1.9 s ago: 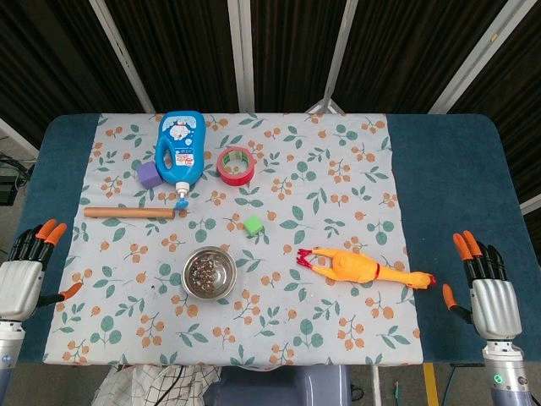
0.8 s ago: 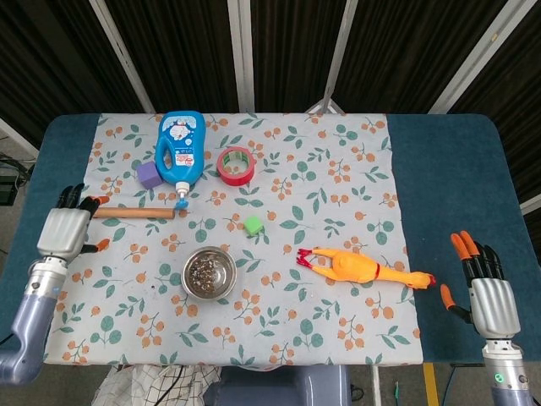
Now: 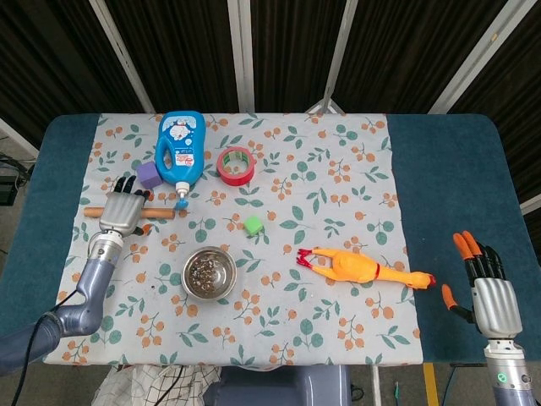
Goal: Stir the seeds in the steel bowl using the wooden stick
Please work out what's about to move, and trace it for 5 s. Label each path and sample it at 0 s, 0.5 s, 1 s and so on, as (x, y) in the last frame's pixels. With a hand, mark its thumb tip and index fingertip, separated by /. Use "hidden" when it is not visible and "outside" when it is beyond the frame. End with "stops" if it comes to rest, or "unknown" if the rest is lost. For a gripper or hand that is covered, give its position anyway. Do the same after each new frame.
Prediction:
wooden stick: (129, 212) (130, 213) (128, 226) (128, 234) (134, 231) (148, 226) (179, 231) (201, 251) (209, 256) (213, 260) (213, 264)
left robot hand: (150, 227)/(151, 196) (156, 226)/(158, 201) (158, 226)/(159, 207) (160, 224)/(160, 207) (164, 220)/(164, 204) (171, 216)/(169, 198) (188, 225)/(181, 205) (206, 250)/(209, 230) (214, 255)/(217, 236) (218, 258)/(221, 240) (218, 263)/(221, 246)

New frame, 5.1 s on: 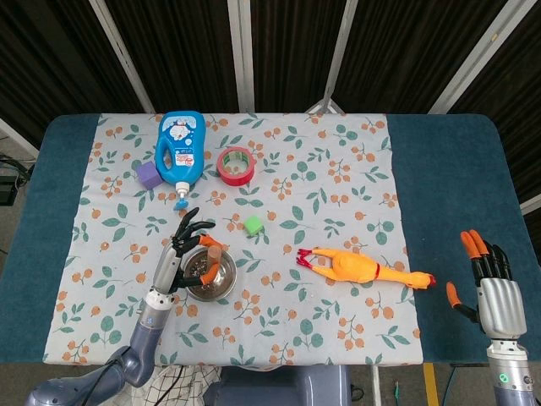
wooden stick: (213, 265) (214, 262) (216, 259) (214, 260) (212, 260) (207, 256) (171, 239) (123, 239) (111, 255) (111, 266) (118, 254)
left robot hand: (217, 264)/(221, 247) (219, 261)/(223, 243) (221, 257)/(225, 239) (219, 259)/(223, 242) (216, 260)/(220, 242) (212, 256)/(216, 238) (182, 244)/(185, 226) (145, 244)/(150, 227) (140, 262)/(147, 248) (143, 274)/(148, 257) (144, 277)/(155, 252)

